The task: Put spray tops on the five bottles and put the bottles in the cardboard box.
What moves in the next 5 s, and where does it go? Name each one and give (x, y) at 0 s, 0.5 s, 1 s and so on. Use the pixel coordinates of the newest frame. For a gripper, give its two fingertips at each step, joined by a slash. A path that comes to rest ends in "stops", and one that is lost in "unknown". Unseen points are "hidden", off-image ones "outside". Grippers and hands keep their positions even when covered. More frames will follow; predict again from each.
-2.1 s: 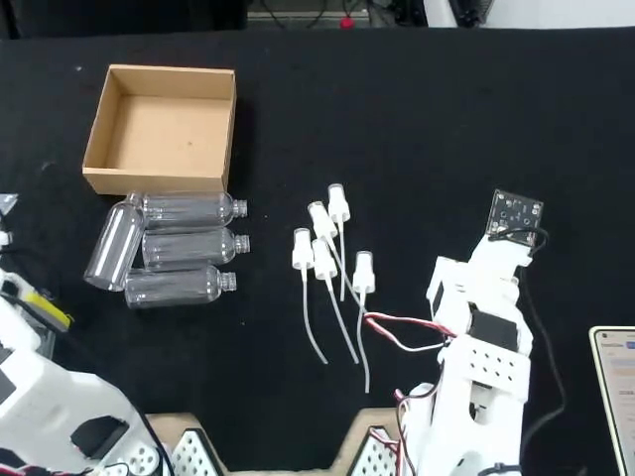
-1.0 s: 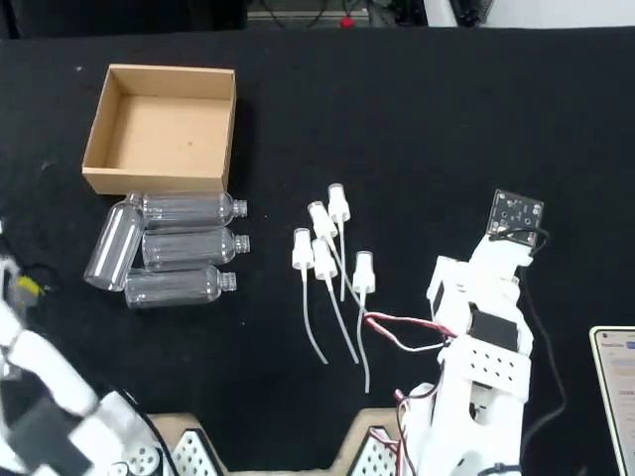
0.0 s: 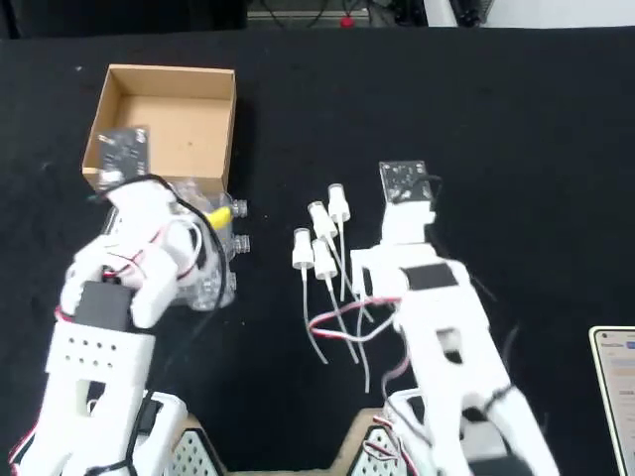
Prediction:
clear plastic bottle: (201, 248) (218, 257) (228, 262) (231, 266) (232, 267) (264, 268) (273, 265) stops
white spray top with tube: (363, 311) (361, 310) (361, 311) (362, 311) (367, 310) (383, 211) (308, 140) (273, 137) (273, 160) (276, 206) (278, 227)
left gripper: (177, 212)/(230, 209) (192, 220)/(246, 219) (203, 226)/(257, 225) (205, 230)/(259, 230) (207, 230)/(260, 232) (243, 229)/(295, 239) (257, 224)/(308, 241) (259, 223)/(310, 241) (259, 223)/(311, 241) (261, 223)/(312, 242) (264, 227)/(314, 246)
right gripper: (375, 270)/(405, 268) (363, 272)/(393, 270) (355, 272)/(384, 269) (354, 274)/(377, 271) (356, 270)/(376, 267) (379, 157)/(406, 156) (295, 87)/(334, 79) (255, 86)/(293, 75) (255, 113)/(291, 102) (261, 174)/(296, 161) (261, 197)/(295, 182)

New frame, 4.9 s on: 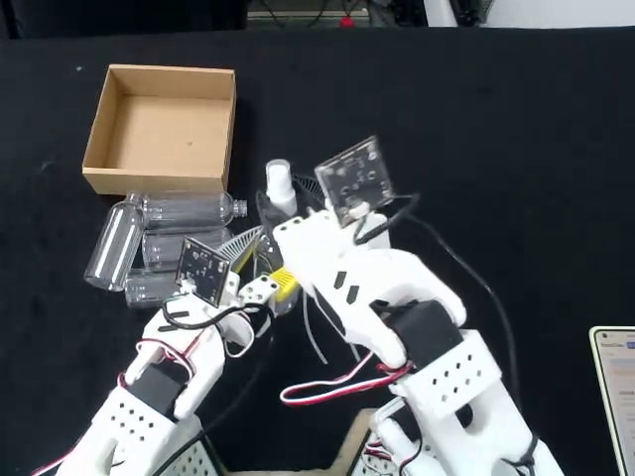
clear plastic bottle: (277, 268) (281, 270) (280, 270) (202, 207) (143, 144) (129, 104) (125, 87) (124, 89) (123, 88) stops
white spray top with tube: (277, 222) (281, 244) (279, 243) (185, 187) (118, 120) (110, 72) (112, 58) (113, 64) (114, 65) (111, 66) (107, 68)
left gripper: (263, 226)/(314, 245) (266, 230)/(317, 250) (268, 227)/(317, 248) (166, 182)/(226, 180) (97, 121)/(161, 107) (93, 73)/(150, 60) (96, 55)/(145, 44) (96, 54)/(140, 46) (96, 56)/(139, 49) (94, 58)/(138, 51) (90, 62)/(137, 54)
right gripper: (260, 191)/(294, 177) (267, 219)/(300, 206) (277, 228)/(311, 202) (308, 216)/(343, 199) (318, 217)/(354, 205) (312, 224)/(346, 211) stops

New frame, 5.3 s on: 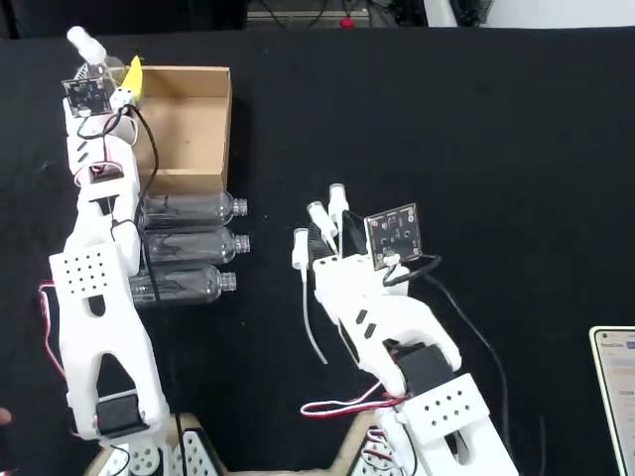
left gripper: (87, 63)/(137, 56) (85, 63)/(135, 54) (88, 62)/(138, 56) (90, 61)/(141, 57) (90, 61)/(143, 57) (90, 61)/(159, 59) (88, 67)/(160, 66) (75, 70)/(142, 65) (59, 127)/(127, 121) (42, 184)/(112, 178) (57, 197)/(121, 194)

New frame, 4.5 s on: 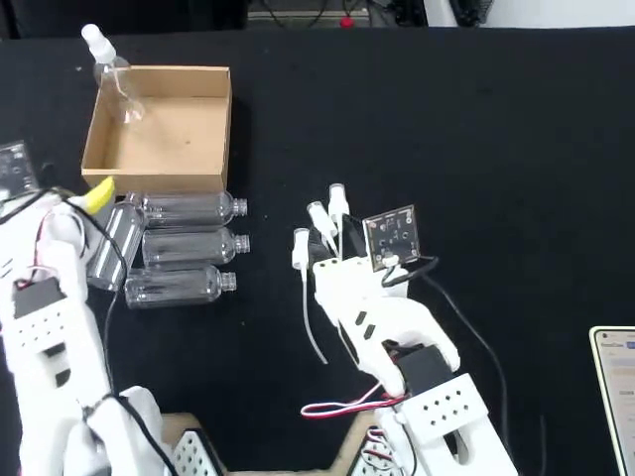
clear plastic bottle: (116, 242) (116, 242) (116, 242) (117, 242) (119, 243) (91, 252) (39, 298) (28, 327) stops
clear plastic bottle: (195, 248) (195, 248) (195, 248) (197, 248) (207, 247) stops
left gripper: (42, 184)/(112, 178) (57, 197)/(121, 194) (71, 210)/(129, 212) (88, 222)/(139, 228) (100, 230)/(150, 237) (69, 249)/(116, 260) (22, 297)/(67, 313) (17, 306)/(59, 331) (27, 297)/(69, 322) (35, 299)/(78, 325) (37, 302)/(81, 332)

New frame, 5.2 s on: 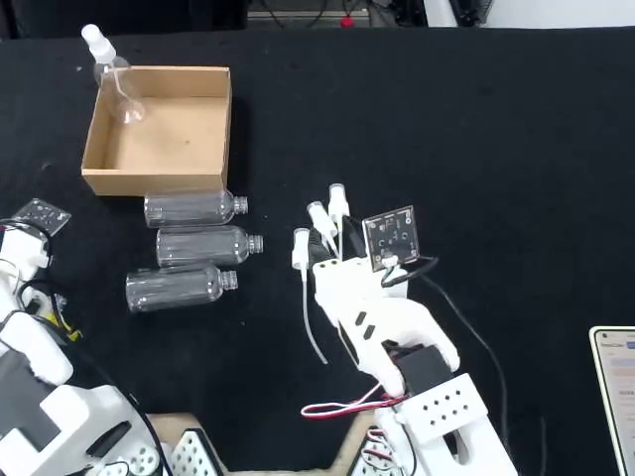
clear plastic bottle: (27, 329) (29, 331) (28, 331) (29, 316) (105, 262) (190, 250) (226, 254) (229, 257) stops
white spray top with tube: (340, 235) (340, 235) (340, 235) (340, 235) (340, 235) (340, 235) (340, 235) (340, 235) (340, 235) (350, 235) (400, 244)
left gripper: (38, 303)/(82, 335) (42, 307)/(87, 344) (35, 307)/(71, 343) (23, 290)/(66, 309) (82, 233)/(146, 234) (165, 220)/(225, 220) (203, 227)/(257, 229) (207, 232)/(260, 233) stops
right gripper: (312, 228)/(345, 214) (312, 228)/(345, 214) (312, 228)/(345, 214) (312, 228)/(345, 214) (323, 224)/(356, 213) (330, 222)/(363, 212) (333, 221)/(366, 212) (333, 216)/(362, 209) (330, 210)/(355, 206) (339, 209)/(359, 206) (386, 217)/(406, 214)

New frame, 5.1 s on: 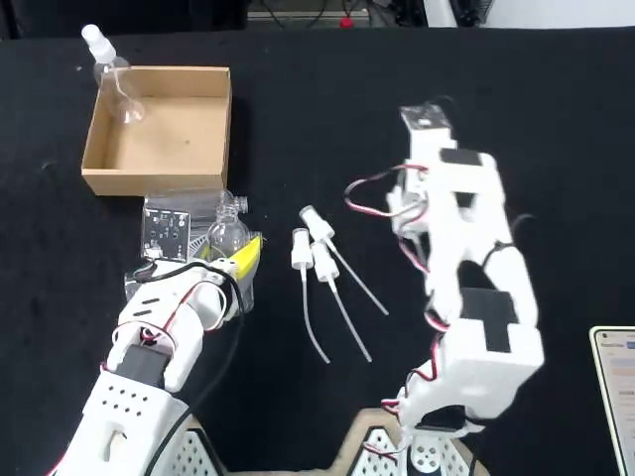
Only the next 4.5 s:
clear plastic bottle: (229, 260) (229, 260) (229, 260) (229, 260) (229, 260) (229, 260) (235, 265) (266, 284) (279, 280) (284, 269)
white spray top with tube: (418, 248) (423, 266) (418, 268) (418, 268) (418, 268) (418, 268) (418, 258) (405, 207) (349, 176) (317, 165)
left gripper: (207, 235)/(261, 236) (207, 235)/(261, 236) (207, 235)/(261, 236) (207, 235)/(261, 236) (207, 235)/(261, 236) (207, 235)/(261, 237) (215, 239)/(268, 245) (256, 251)/(302, 273) (271, 244)/(315, 268) (277, 228)/(320, 253)
right gripper: (404, 221)/(424, 218) (407, 241)/(427, 236) (403, 240)/(426, 236) (404, 238)/(430, 235) (404, 238)/(431, 235) (403, 240)/(426, 237) (405, 227)/(426, 224) (398, 166)/(427, 164) (338, 136)/(375, 133) (302, 128)/(340, 122)

